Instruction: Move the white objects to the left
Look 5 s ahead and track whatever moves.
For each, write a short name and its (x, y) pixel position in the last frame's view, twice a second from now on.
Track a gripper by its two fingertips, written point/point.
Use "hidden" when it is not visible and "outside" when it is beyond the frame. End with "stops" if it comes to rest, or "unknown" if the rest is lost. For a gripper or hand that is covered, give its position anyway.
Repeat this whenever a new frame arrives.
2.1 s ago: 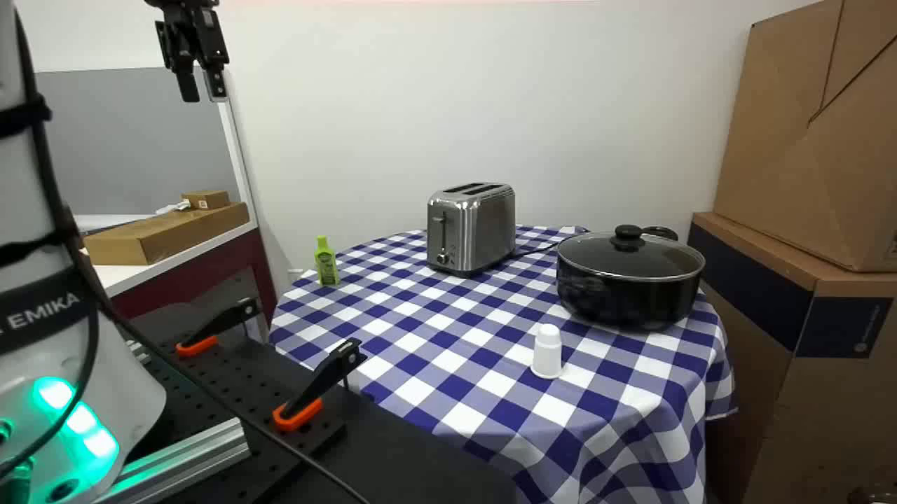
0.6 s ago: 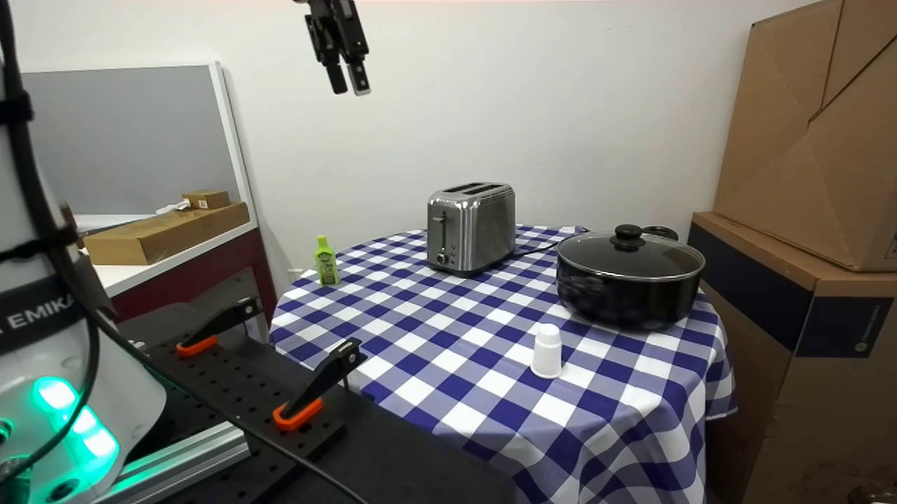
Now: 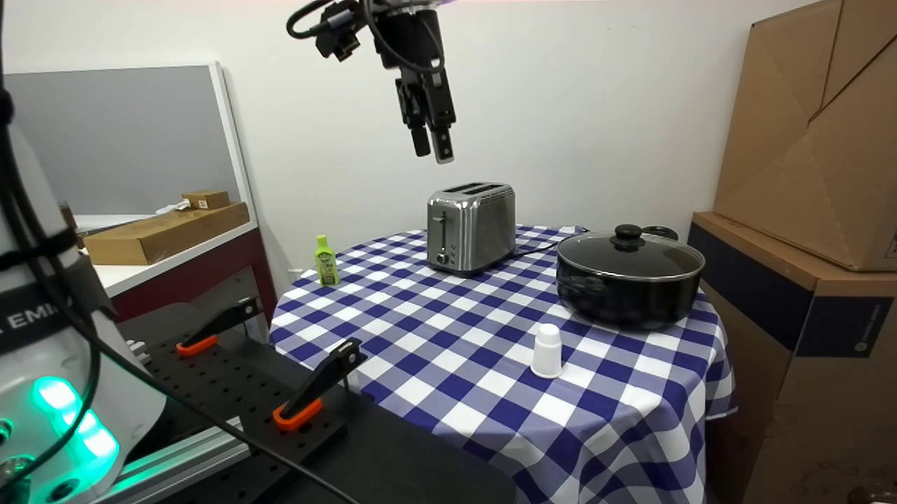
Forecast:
small white bottle: (547, 351) (547, 351) (547, 351) (547, 351) (547, 351) (547, 351) (541, 345) (525, 329) (510, 312) (460, 267) (404, 238)
gripper: (449, 162)/(428, 157) (501, 225)/(478, 210) (518, 268)/(499, 247) (526, 280)/(510, 260) (542, 309)/(527, 288) (548, 343)/(538, 320) (557, 346)/(548, 323) (555, 343)/(550, 332) (533, 320)/(526, 310) (472, 258)/(462, 253) (404, 224)/(393, 224)

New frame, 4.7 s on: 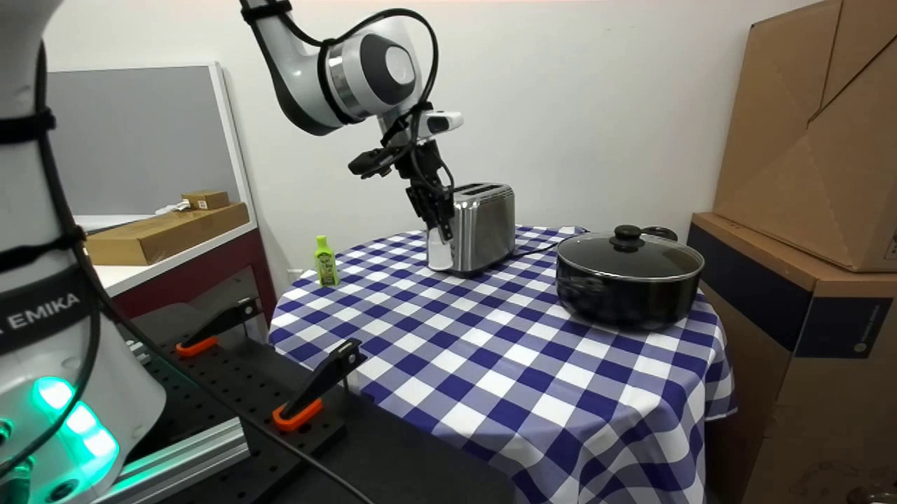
small white bottle: (439, 248) (386, 234) (351, 231) (343, 246) (339, 263) (345, 266) (344, 272) (343, 277) stops
gripper: (450, 241)/(439, 238) (386, 221)/(375, 221) (355, 221)/(345, 222) (351, 239)/(343, 239) (347, 255)/(340, 255) (354, 260)/(348, 258) (351, 267)/(347, 264) (351, 271)/(347, 267) (350, 278)/(345, 273) (350, 270)/(343, 261) (357, 235)/(350, 226)

